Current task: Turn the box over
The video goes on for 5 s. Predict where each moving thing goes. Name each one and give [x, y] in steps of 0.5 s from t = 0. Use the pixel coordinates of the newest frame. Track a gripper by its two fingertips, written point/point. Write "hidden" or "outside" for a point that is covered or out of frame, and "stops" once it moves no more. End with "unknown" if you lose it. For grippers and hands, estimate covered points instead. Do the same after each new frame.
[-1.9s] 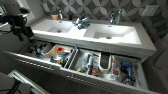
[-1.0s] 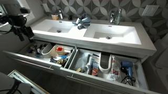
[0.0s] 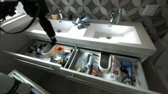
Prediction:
gripper: [55, 42]/[50, 35] [69, 44]/[63, 36] [70, 43]/[63, 36] [76, 53]/[68, 48] [82, 60]/[75, 57] [86, 63]/[79, 60] [87, 61]/[80, 59] [89, 60]/[83, 60] [92, 64]/[86, 64] [95, 63]/[89, 63] [96, 63]/[90, 63]

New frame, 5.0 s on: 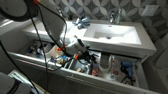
blue printed cardboard box: [94, 65] [94, 65] [94, 65] [94, 65] [92, 63] [89, 63] [86, 62] [83, 62] [83, 62] [85, 62] [86, 63]
gripper: [96, 63]/[90, 63] [97, 62]/[91, 63] [96, 63]/[93, 63] [96, 63]/[94, 63] [94, 61]/[92, 61] [89, 59]/[88, 59] [83, 58]/[82, 58] [83, 57]/[82, 57] [82, 55]/[81, 55] [87, 54]/[86, 54] [87, 57]/[86, 56]

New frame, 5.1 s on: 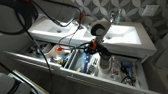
blue printed cardboard box: [86, 63] [87, 63] [88, 64] [88, 64] [88, 64] [88, 64] [88, 64] [88, 64] [88, 64] [88, 64] [90, 64]
gripper: [87, 57]/[86, 56] [92, 58]/[88, 57] [99, 57]/[92, 55] [102, 56]/[94, 55] [98, 59]/[90, 58] [97, 61]/[88, 60] [95, 60]/[87, 59] [86, 61]/[81, 60] [83, 62]/[82, 61] [84, 62]/[83, 62] [86, 62]/[86, 62]

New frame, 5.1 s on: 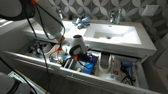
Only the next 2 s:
blue printed cardboard box: [90, 64] [92, 65] [94, 66] stops
gripper: [87, 62]/[87, 62] [88, 63]/[88, 63] [89, 64]/[89, 64] [87, 62]/[87, 62] [87, 59]/[83, 59]

